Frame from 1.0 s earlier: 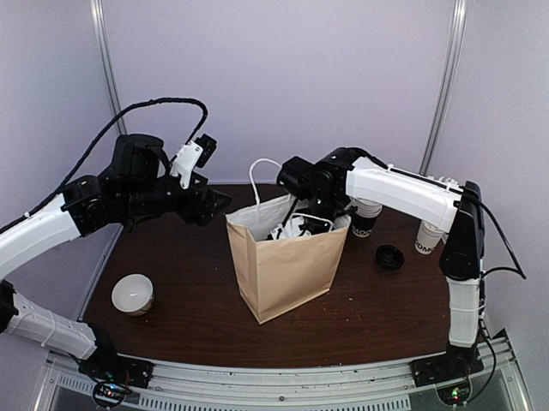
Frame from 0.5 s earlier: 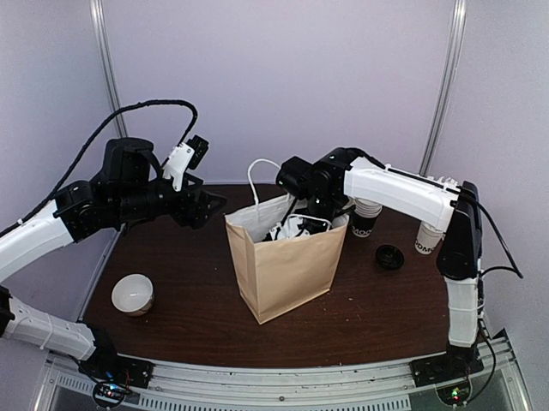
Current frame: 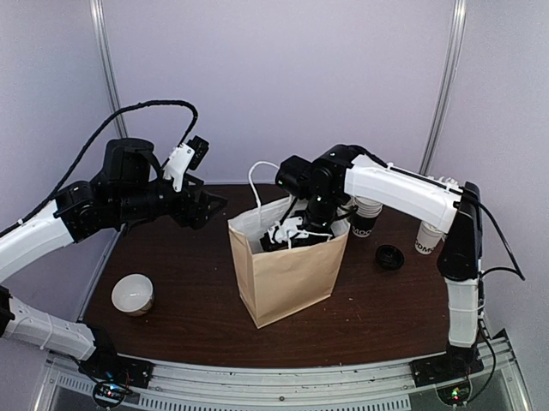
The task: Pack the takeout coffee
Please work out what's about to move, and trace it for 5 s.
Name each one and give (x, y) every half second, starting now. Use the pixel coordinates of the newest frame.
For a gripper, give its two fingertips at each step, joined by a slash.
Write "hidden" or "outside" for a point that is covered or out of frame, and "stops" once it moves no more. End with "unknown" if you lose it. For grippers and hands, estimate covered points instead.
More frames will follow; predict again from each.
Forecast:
white wrapped straw: hidden hidden (443, 221) (443, 221) (443, 221) (443, 221) (443, 221) (442, 222) (442, 222) (444, 217) (445, 205)
robot's left gripper: (202, 184)/(226, 202) (205, 187)/(228, 205) (213, 198)/(233, 217) (201, 179)/(224, 199) (166, 154)/(196, 172) (153, 174)/(183, 186) (155, 176)/(184, 187) stops
robot's right gripper: (311, 270)/(302, 243) (310, 272)/(300, 241) (309, 253)/(300, 218) (322, 230)/(313, 191) (384, 174)/(391, 150) (429, 197)/(442, 191) (441, 206)/(453, 203) (443, 215)/(451, 213) (454, 214)/(454, 214) (468, 195)/(468, 195) (478, 187)/(478, 187)

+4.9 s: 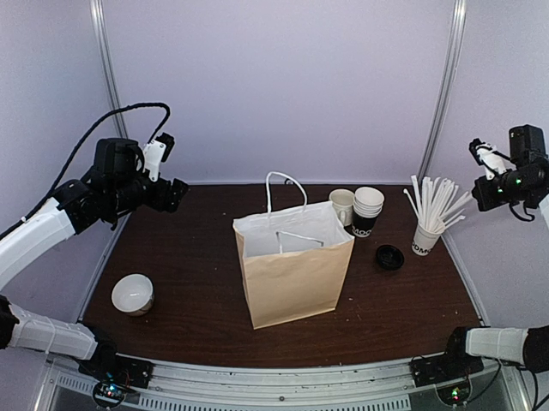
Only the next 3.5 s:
white wrapped straw: (446, 212) (441, 185) (399, 167) (373, 187) (349, 210) (327, 233) (305, 256) (294, 268)
robot's right gripper: (475, 193)/(475, 193) (475, 174)/(475, 174) (436, 153)/(436, 153) (408, 160)/(408, 160) (363, 192)/(363, 192) (309, 218)/(308, 214) (352, 189)/(355, 171) (412, 197)/(438, 185)

